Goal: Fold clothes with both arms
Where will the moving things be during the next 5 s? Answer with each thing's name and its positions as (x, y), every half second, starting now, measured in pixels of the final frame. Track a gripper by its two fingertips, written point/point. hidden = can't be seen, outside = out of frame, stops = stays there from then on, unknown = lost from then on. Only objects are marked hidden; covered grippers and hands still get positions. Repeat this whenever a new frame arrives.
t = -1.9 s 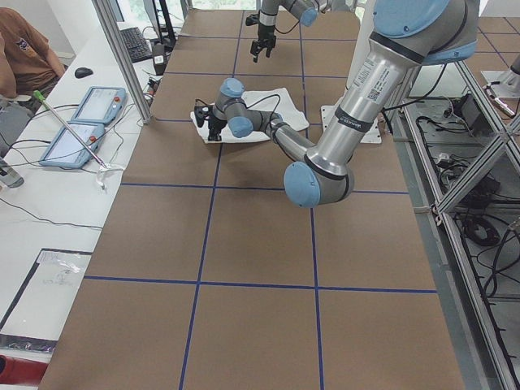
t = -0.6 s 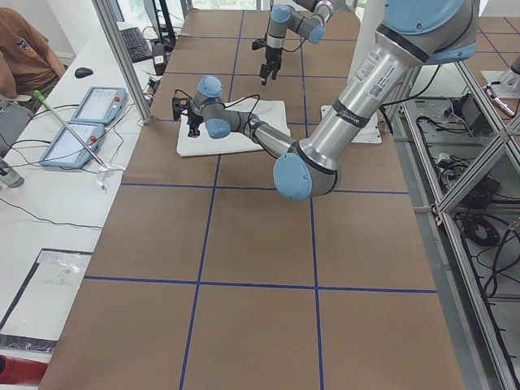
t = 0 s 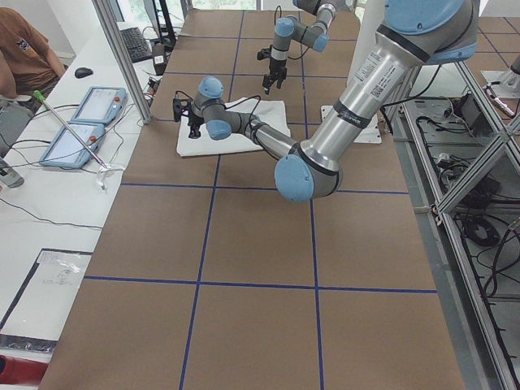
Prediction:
robot's left gripper: (191, 137)/(190, 126) (191, 137)/(190, 126) (191, 137)/(190, 126) (191, 137)/(190, 126) (191, 135)/(190, 124) (191, 134)/(191, 122) (191, 133)/(191, 122) (192, 133)/(191, 121) (196, 130)/(195, 118) (244, 130)/(240, 118) (281, 142)/(276, 131)
robot's right gripper: (267, 95)/(278, 89) (270, 101)/(280, 95) (273, 103)/(282, 97) (275, 104)/(283, 98) (276, 105)/(283, 99) (276, 106)/(282, 101) (276, 106)/(282, 101) (279, 105)/(279, 104) (279, 103)/(279, 103) (282, 100)/(282, 100) (284, 101)/(285, 100)

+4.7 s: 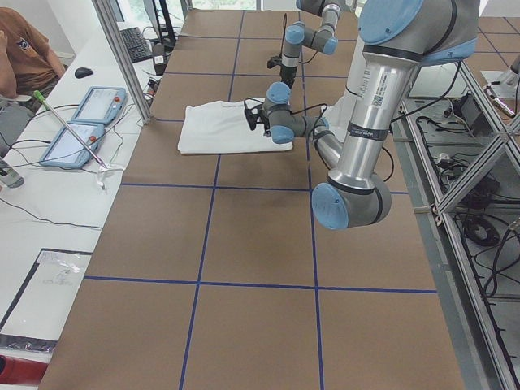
white shirt: (236, 127) (236, 126) (236, 126) (236, 126) (236, 126) (237, 126) (244, 124) (250, 122) (241, 123) (233, 124) (228, 125)
robot's left gripper: (264, 134)/(259, 123) (285, 144)/(280, 134) (287, 148)/(282, 138) (289, 150)/(284, 140) (291, 150)/(286, 142) (290, 147)/(289, 145) (295, 138)/(295, 138) (304, 118)/(304, 118) (264, 114)/(264, 113) (219, 125)/(219, 125) (204, 137)/(204, 136)
robot's right gripper: (283, 100)/(284, 100) (284, 101)/(285, 100) (285, 101)/(285, 100) (285, 101)/(285, 100) (285, 101)/(286, 101) (285, 101)/(286, 101) (291, 99)/(292, 99) (297, 83)/(298, 83) (263, 82)/(263, 82) (225, 90)/(225, 90) (206, 95)/(207, 94)

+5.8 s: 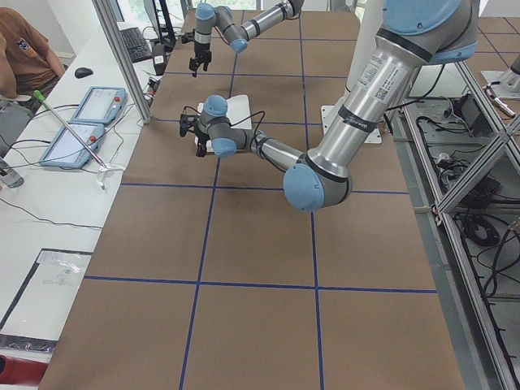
robot's left gripper: (198, 155)/(199, 137) (180, 179)/(190, 161) (166, 199)/(182, 182) (184, 228)/(202, 207) (196, 258)/(212, 233) (201, 262)/(215, 236) (199, 267)/(213, 240) (198, 265)/(212, 238) (202, 262)/(216, 235) (200, 259)/(215, 232) (200, 258)/(214, 231)
robot's right gripper: (196, 77)/(205, 71) (208, 48)/(212, 40) (227, 23)/(228, 14) (246, 16)/(247, 9) (256, 15)/(256, 9) stops

